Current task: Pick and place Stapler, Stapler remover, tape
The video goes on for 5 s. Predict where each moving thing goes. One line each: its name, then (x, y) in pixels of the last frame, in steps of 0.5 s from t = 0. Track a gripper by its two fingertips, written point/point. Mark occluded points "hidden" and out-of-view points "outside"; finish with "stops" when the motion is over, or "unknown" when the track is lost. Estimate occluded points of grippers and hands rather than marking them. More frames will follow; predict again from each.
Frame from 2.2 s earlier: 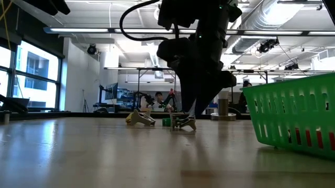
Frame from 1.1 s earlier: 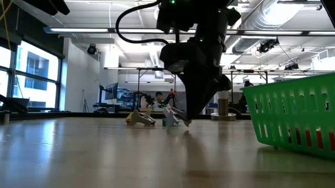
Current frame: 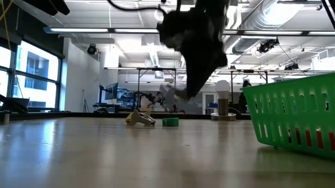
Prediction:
white staple remover: (173, 95) (250, 7) hidden hidden hidden hidden hidden hidden hidden hidden hidden
robot's left gripper: (69, 13)/(57, 14) (67, 15)/(55, 15) (72, 10)/(63, 11) (77, 5)/(69, 7) (79, 3)/(72, 5) (78, 3)/(70, 4) (73, 9)/(61, 7) (91, 18)/(84, 19) (117, 55)/(105, 56) (129, 90)/(117, 88) (133, 108)/(123, 111)
robot's right gripper: (187, 100)/(187, 100) (258, 17)/(258, 17) outside outside outside outside outside outside outside outside outside

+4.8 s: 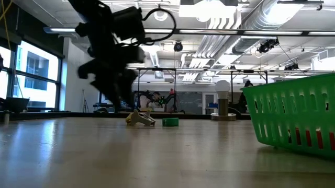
small yellow stapler: (134, 119) (134, 119) (134, 119) (136, 118) (127, 60) (120, 17) hidden hidden hidden hidden hidden
robot's left gripper: (131, 105)/(121, 107) (134, 111)/(124, 115) (135, 120)/(125, 125) (135, 119)/(131, 123) (122, 96)/(116, 99) outside outside outside outside outside outside

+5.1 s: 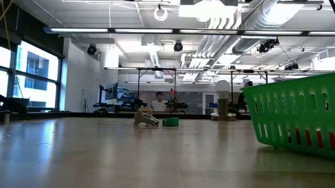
green plastic basket: (294, 114) (294, 114) (294, 114) (294, 114) (294, 113) (295, 110) (296, 107) (298, 114) stops
robot's left gripper: outside outside outside outside outside outside outside (125, 26)/(117, 20) (122, 21)/(114, 11) (100, 7)/outside (96, 4)/outside
robot's right gripper: outside outside outside (142, 19)/(145, 23) (297, 37)/(292, 43) (308, 86)/(291, 89) (260, 92)/(255, 93) (265, 64)/(259, 79) (248, 29)/(255, 33) (269, 65)/(283, 58) (290, 95)/(306, 87)

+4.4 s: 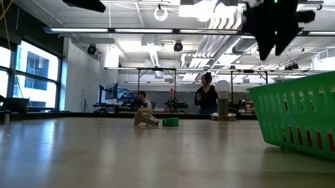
blue tape roll: hidden hidden hidden hidden hidden hidden hidden hidden hidden (265, 90) (242, 32)
robot's left gripper: (105, 9)/outside (96, 4)/outside (96, 4)/outside (96, 13)/outside (94, 28)/(71, 15) (94, 28)/(70, 15) (94, 28)/(70, 15) (101, 22)/(87, 15) (100, 23)/(86, 14) (100, 23)/(85, 15) (107, 21)/(99, 12)
robot's right gripper: (262, 55)/(276, 50) (292, 90)/(308, 82) (289, 103)/(305, 97) (283, 104)/(299, 99) (288, 111)/(305, 104) (290, 111)/(306, 104) (297, 119)/(314, 112) (295, 119)/(310, 112) (297, 119)/(301, 117) (274, 109)/(277, 107) (224, 31)/(223, 36)

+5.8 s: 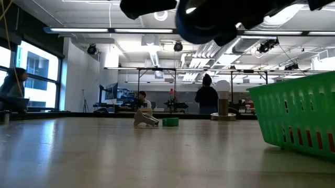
blue tape roll: (199, 18) (184, 16) (179, 16) (179, 18) (178, 24) (159, 15) (114, 0) hidden hidden hidden hidden
robot's left gripper: (174, 3)/outside (175, 3)/outside (171, 7)/outside (168, 7)/(166, 2) (168, 10)/(166, 5) (164, 15)/(162, 11) outside outside outside outside outside
robot's right gripper: (187, 23)/(184, 29) (161, 18)/(161, 22) (163, 19)/(162, 24) (163, 22)/(163, 26) (163, 24)/(163, 29) (175, 18)/(173, 30) (223, 32)/(222, 36) (227, 37)/(228, 41) (225, 36)/(227, 40) (225, 36)/(227, 40) (230, 50)/(232, 52)

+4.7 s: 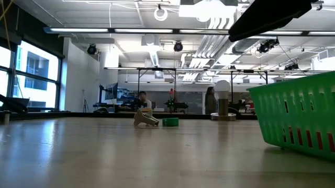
robot's left gripper: outside outside outside outside outside outside (2, 33)/outside (79, 37)/(82, 43) (115, 57)/(113, 63) (137, 67)/(127, 68) (141, 109)/(132, 111)
robot's right gripper: (226, 37)/(228, 41) (233, 59)/(235, 60) (231, 57)/(233, 58) (231, 57)/(233, 58) (231, 57)/(233, 58) (230, 56)/(233, 57) (228, 53)/(232, 54) (224, 54)/(229, 54) (225, 56)/(229, 56) (225, 56)/(229, 56) (228, 58)/(230, 59)

